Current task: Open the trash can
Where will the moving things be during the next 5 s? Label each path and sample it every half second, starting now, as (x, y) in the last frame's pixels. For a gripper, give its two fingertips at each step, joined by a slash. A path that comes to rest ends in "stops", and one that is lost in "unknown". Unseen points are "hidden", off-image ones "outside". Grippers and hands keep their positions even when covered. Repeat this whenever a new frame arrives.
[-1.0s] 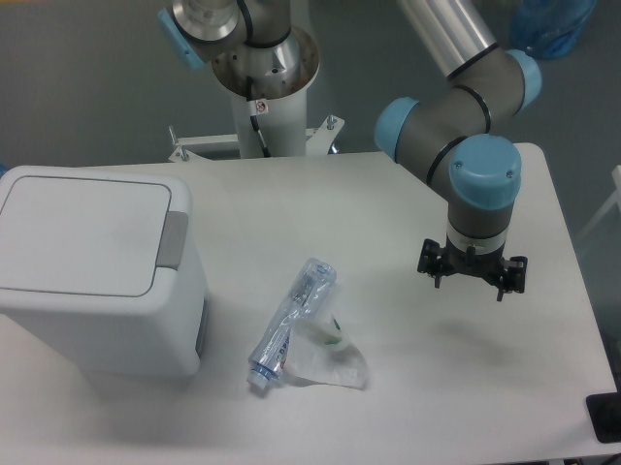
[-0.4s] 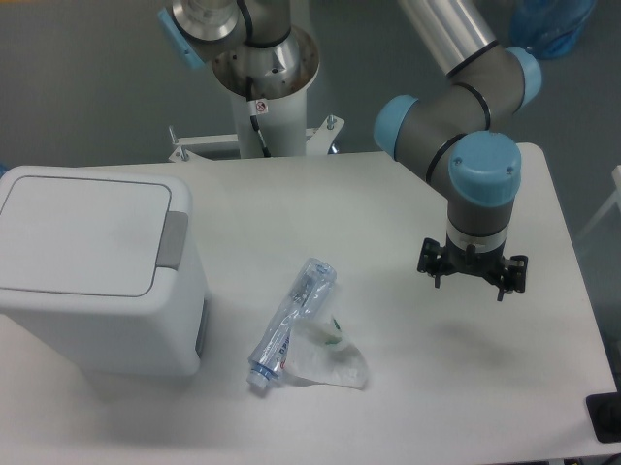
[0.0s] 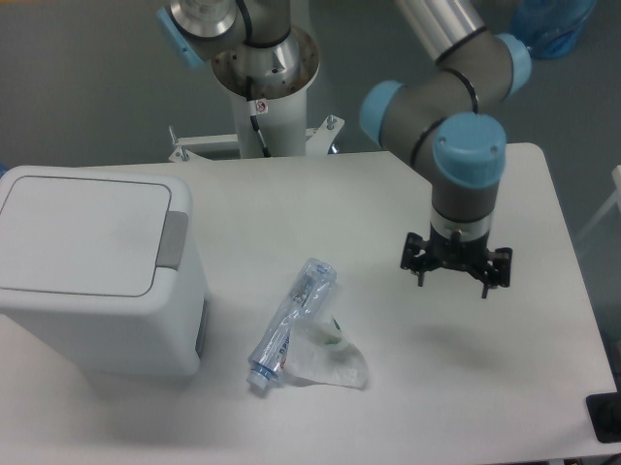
white trash can lid: (80, 235) (80, 235) (80, 235) (80, 235) (80, 235) (80, 235) (80, 235) (80, 235) (80, 235) (47, 222) (14, 208)
gripper: (487, 293)/(428, 282) (441, 282)/(376, 280) (376, 266)/(303, 264) (259, 267)/(183, 257) (248, 251)/(172, 240) (262, 245)/(190, 239) (264, 252)/(192, 246) (263, 249)/(190, 243) (261, 251)/(189, 244) (257, 252)/(185, 246) (258, 255)/(186, 248)

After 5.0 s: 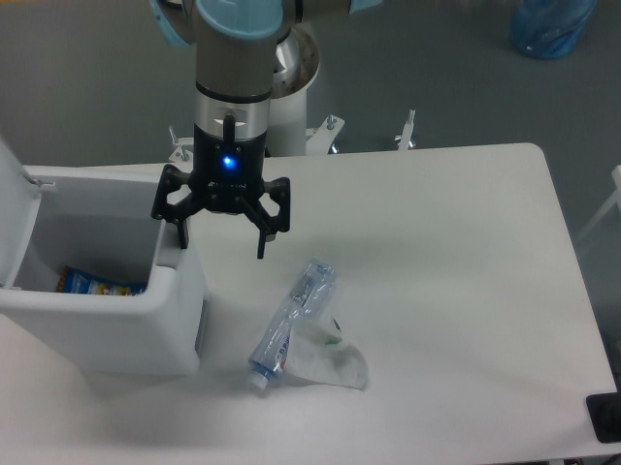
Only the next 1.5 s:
gripper: (258, 255)/(186, 248) (304, 246)/(227, 244) (429, 280)/(358, 283) (502, 284)/(441, 274)

